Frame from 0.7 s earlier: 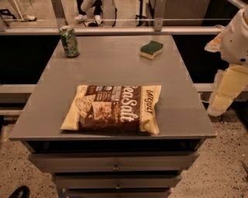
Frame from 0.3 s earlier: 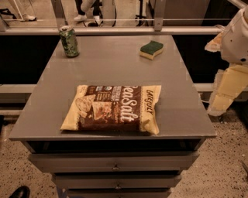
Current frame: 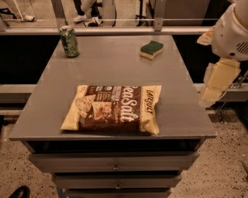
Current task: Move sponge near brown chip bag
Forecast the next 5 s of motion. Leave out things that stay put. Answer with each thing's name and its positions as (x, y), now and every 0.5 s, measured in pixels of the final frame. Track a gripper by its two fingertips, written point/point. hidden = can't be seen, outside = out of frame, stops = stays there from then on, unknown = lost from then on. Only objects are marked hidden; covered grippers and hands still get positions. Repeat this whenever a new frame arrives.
robot gripper: (198, 42)/(204, 106) (180, 31)/(189, 88) (162, 19)/(174, 70) (149, 12)/(165, 59) (147, 13)/(169, 58) (145, 14)/(174, 54) (143, 18)/(177, 50) (141, 24)/(176, 50) (140, 34)/(172, 51) (139, 40)/(167, 53) (143, 45)/(162, 54)

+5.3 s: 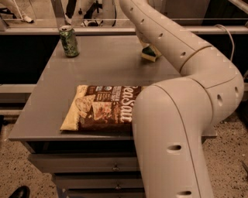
green and yellow sponge: (152, 52) (152, 49) (156, 47) (162, 56) (163, 68) (162, 82) (161, 88) (160, 91) (158, 93) stops
robot gripper: (145, 48)/(158, 55) (144, 45)/(159, 53) (147, 43)/(164, 51) (154, 51)/(171, 61) (155, 62)/(172, 73) (153, 76)/(171, 87) (147, 77)/(173, 93) (138, 73)/(175, 96) (129, 69)/(178, 98) (155, 39)/(193, 79) (181, 8)/(208, 60)

